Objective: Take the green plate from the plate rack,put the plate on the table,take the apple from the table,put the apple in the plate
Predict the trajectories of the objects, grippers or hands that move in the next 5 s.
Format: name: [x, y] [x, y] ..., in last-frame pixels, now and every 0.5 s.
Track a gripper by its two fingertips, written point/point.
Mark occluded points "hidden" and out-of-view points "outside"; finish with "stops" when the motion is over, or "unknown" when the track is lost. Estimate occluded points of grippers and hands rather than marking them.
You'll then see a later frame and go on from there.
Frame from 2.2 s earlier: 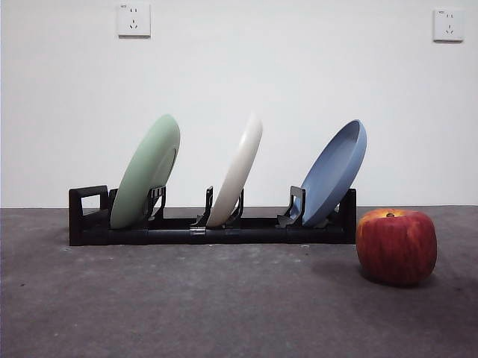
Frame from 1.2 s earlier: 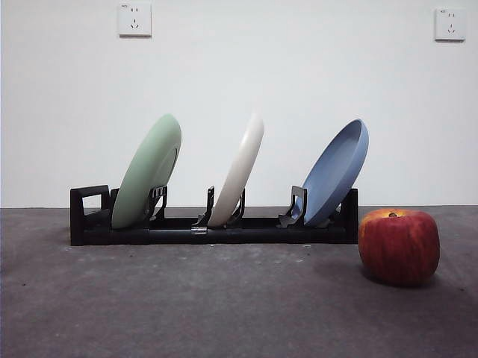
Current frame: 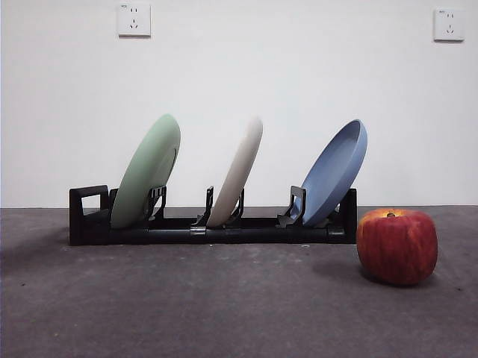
green plate: [146, 172] [146, 172] [146, 172] [146, 172] [146, 172] [141, 162] [140, 43] hidden [45, 48] [169, 171] [188, 232]
black plate rack: [212, 220] [212, 220] [212, 220] [212, 220] [212, 220] [200, 220] stops
white plate: [237, 172] [237, 172] [237, 172] [237, 172] [237, 172] [226, 172] stops
blue plate: [332, 174] [332, 174] [332, 174] [332, 174] [332, 174] [321, 174] stops
left gripper: outside [30, 7]/[63, 0] [114, 28]/[154, 6] [141, 117]/[182, 107] [152, 125]/[176, 120] [158, 116]/[169, 119] outside outside [86, 4]/[103, 15] [224, 142]/[238, 157] [245, 220]/[261, 238]
right gripper: outside [433, 0]/[462, 7] [444, 0]/[472, 9] [444, 0]/[473, 9] outside outside outside outside outside outside outside

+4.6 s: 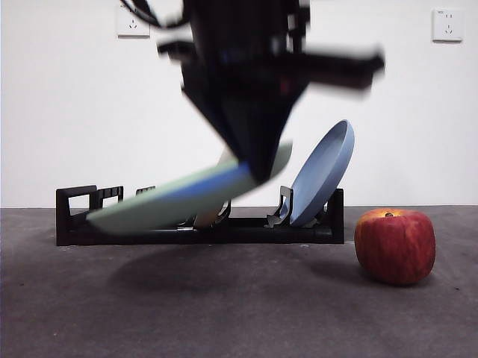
green plate: [190, 192] [188, 238] [185, 268] stops
red apple: [396, 246] [396, 246] [396, 246] [396, 246] [396, 246] [396, 246] [400, 241] [280, 144] [208, 161] [205, 228] [204, 241]
left gripper: [247, 166]/[261, 182] [245, 229]/[260, 247] [241, 247]/[263, 264] [238, 210]/[269, 224] outside outside outside outside outside outside outside
right gripper: outside outside outside outside outside [358, 196]/[448, 195] [358, 234]/[436, 222] [248, 129]/[315, 144] [177, 147]/[243, 161] [173, 221]/[239, 218] [171, 236]/[240, 230]

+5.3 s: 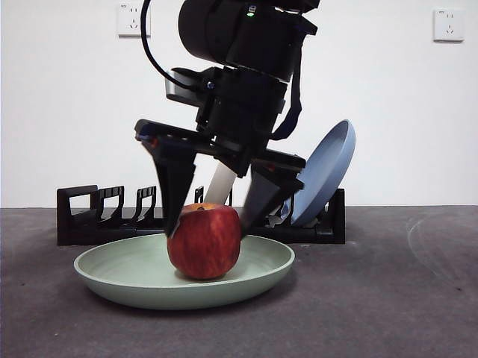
right gripper: [170, 236]/[241, 234] [158, 178]/[243, 188] [162, 89]/[245, 118] outside outside outside outside outside outside outside outside

